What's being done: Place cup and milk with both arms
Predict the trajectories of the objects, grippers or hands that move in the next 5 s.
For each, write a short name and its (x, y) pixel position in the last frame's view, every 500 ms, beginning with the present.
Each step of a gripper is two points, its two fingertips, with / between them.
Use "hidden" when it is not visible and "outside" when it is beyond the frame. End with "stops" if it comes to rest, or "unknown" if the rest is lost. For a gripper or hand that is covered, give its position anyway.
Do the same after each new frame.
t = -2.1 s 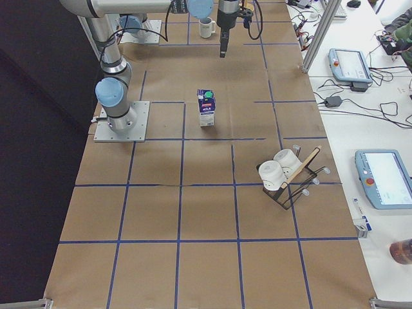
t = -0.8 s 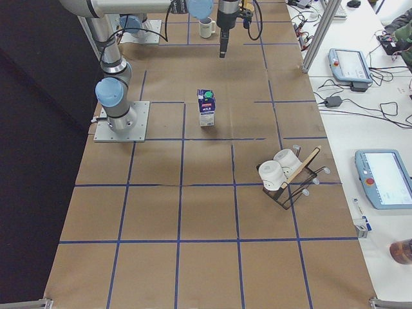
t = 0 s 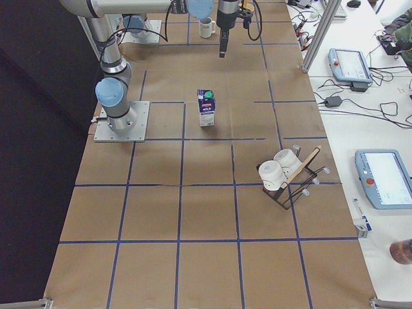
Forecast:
white mug: (206, 28) (206, 28) (206, 28) (206, 28) (206, 28) (206, 27) (218, 31) (233, 36) (246, 42) (252, 53) (254, 57)
robot's left gripper: outside outside/(208, 7) (206, 8)/(205, 15) (205, 12)/(206, 19) (206, 16)/(206, 22) (206, 20)/(206, 22) (215, 15)/(215, 16) (231, 20)/(231, 20) (246, 36)/(246, 36) (252, 47)/(253, 48) (252, 50)/(252, 50)

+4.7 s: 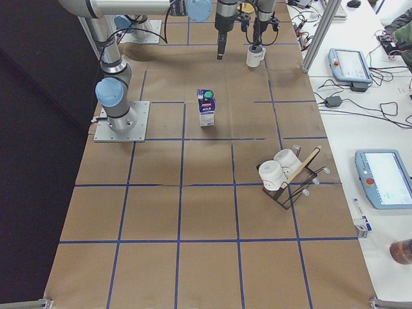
blue and white milk carton: (206, 108) (206, 108) (206, 108) (206, 108) (206, 108) (206, 108) (206, 108) (206, 108) (206, 108) (208, 105) (213, 93)
robot's left gripper: (253, 49)/(253, 49) (251, 51)/(251, 51) (251, 51)/(251, 53) (249, 38)/(251, 47) outside/(236, 4) outside outside stops
robot's right gripper: (220, 47)/(219, 59) (220, 47)/(219, 59) (220, 47)/(219, 59) (219, 48)/(220, 60) (212, 59)/(214, 73) (209, 69)/(212, 83) (210, 79)/(213, 93) (206, 89)/(209, 103) (205, 91)/(208, 104) (207, 96)/(208, 101) (212, 83)/(213, 89)

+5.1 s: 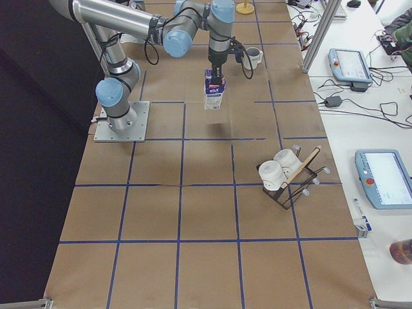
blue and white milk carton: (214, 90) (231, 77) (248, 63) (253, 59) (254, 60) stops
robot's right gripper: (214, 81)/(215, 86) (233, 68)/(233, 73) (252, 52)/(253, 57) (256, 49)/(256, 53) (258, 52)/(258, 56) (258, 52)/(258, 57) (259, 41)/(260, 51) (254, 34)/(257, 45) (228, 42)/(230, 55) (214, 47)/(213, 60) (213, 46)/(212, 59)

